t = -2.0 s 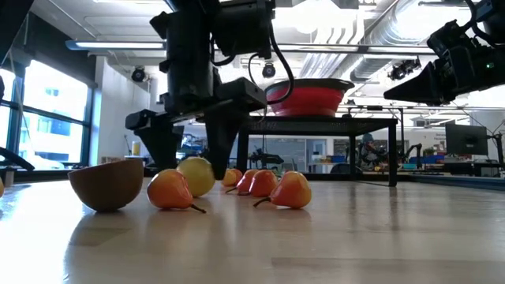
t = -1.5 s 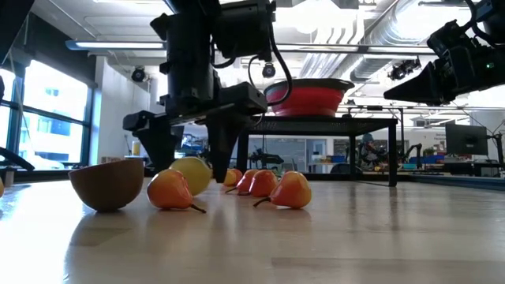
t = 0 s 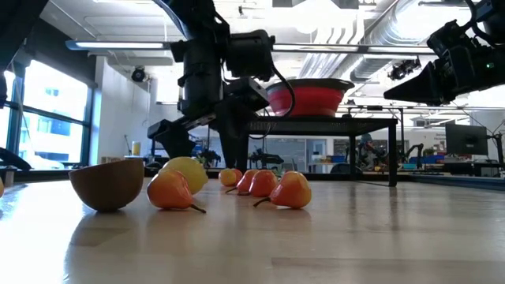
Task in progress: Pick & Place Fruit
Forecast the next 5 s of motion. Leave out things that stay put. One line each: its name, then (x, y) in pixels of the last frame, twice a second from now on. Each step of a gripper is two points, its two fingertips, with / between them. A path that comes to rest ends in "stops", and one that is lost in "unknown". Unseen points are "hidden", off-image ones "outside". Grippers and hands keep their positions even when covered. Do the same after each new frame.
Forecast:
yellow lemon: (184, 176) (185, 176) (185, 176) (185, 176) (185, 176) (185, 176) (185, 176) (186, 176) (189, 176) (195, 176) (210, 177)
robot's left gripper: (185, 183)/(228, 169) (207, 153)/(240, 135) (194, 119)/(206, 110) (197, 121)/(212, 113) (179, 137)/(192, 129) (174, 168)/(187, 163) (171, 185)/(184, 182) (168, 194)/(180, 194) (167, 194)/(184, 193) (166, 195)/(194, 191) (182, 195)/(227, 179)

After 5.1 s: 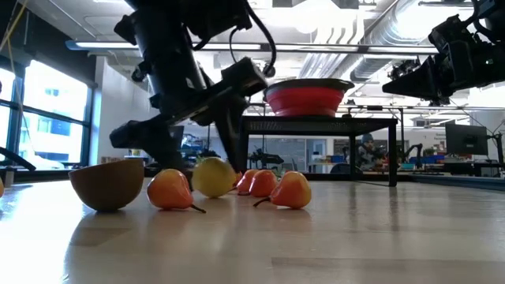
yellow lemon: (213, 177) (222, 178) (221, 177) (207, 177) (207, 177) (206, 177) (205, 177) (208, 171) (239, 129) (287, 66) (286, 52)
robot's left gripper: (191, 193)/(236, 175) (204, 189)/(248, 168) (193, 192)/(237, 175) (193, 191)/(236, 175) (187, 192)/(230, 178) (189, 192)/(229, 178) (193, 190)/(227, 179) (195, 190)/(228, 178) (232, 142)/(259, 124) (286, 79)/(299, 56) (284, 57)/(292, 38)

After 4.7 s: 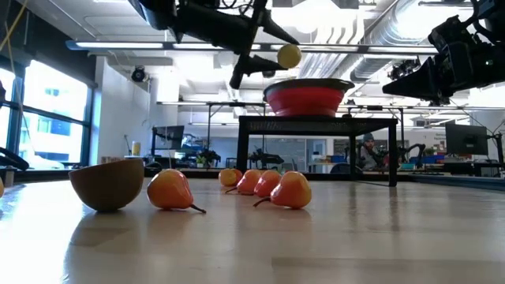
robot's left gripper: (289, 67)/(298, 46) (282, 53)/(292, 38) (292, 63)/(304, 53) (288, 84)/(301, 78) (288, 85)/(301, 81) (287, 86)/(305, 80) (281, 72)/(297, 65) (297, 71)/(302, 69) (295, 71)/(296, 71) (257, 46)/(257, 46) outside

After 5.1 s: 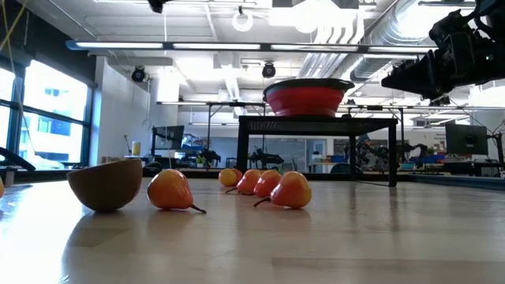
robot's left gripper: outside (209, 21)/(209, 21) (189, 40)/(189, 40) (187, 57)/(187, 57) stops
robot's right gripper: (382, 83)/(382, 84) (381, 76)/(381, 76) (376, 70)/(376, 70) (337, 82)/(337, 82) (285, 111)/(285, 111) (274, 144)/(280, 137) (272, 161)/(277, 153) (266, 172)/(269, 158) (267, 177)/(269, 166) (273, 181)/(275, 170) (274, 184)/(275, 175)

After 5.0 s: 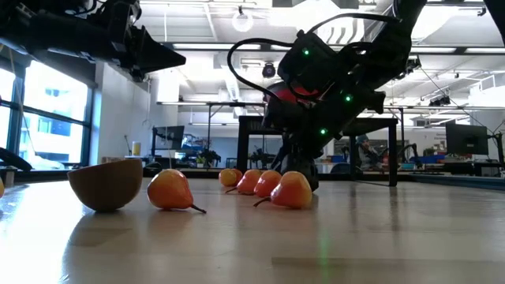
red strawberry: hidden hidden hidden hidden (308, 35) (310, 62) (309, 73) hidden hidden hidden hidden
robot's right gripper: (274, 184)/(275, 175) (274, 181)/(275, 178) (275, 168)/(275, 168) (271, 75)/(271, 75) (301, 19)/(301, 19) (305, 50)/(305, 50) (306, 61)/(306, 61) (301, 83)/(301, 83) (301, 86)/(302, 86) (300, 60)/(309, 61) (315, 24)/(319, 27)

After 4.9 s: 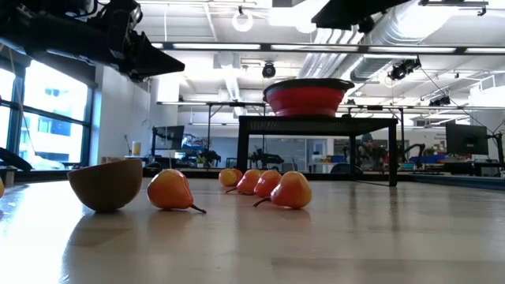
robot's left gripper: (186, 67)/(186, 66) (186, 67)/(186, 67) (185, 68)/(185, 67) (181, 83)/(181, 82) (180, 86)/(180, 85) (180, 86)/(180, 86) (180, 86)/(180, 86) (178, 91)/(178, 91) (176, 96)/(176, 96) stops
robot's right gripper: (311, 21)/(316, 25) (318, 34)/(319, 36) (314, 11)/(313, 15) outside outside (251, 55)/(251, 55) (262, 76)/(262, 78) (272, 127)/(267, 133) (283, 187)/(274, 184) (291, 203)/(281, 196) (287, 201)/(278, 194)

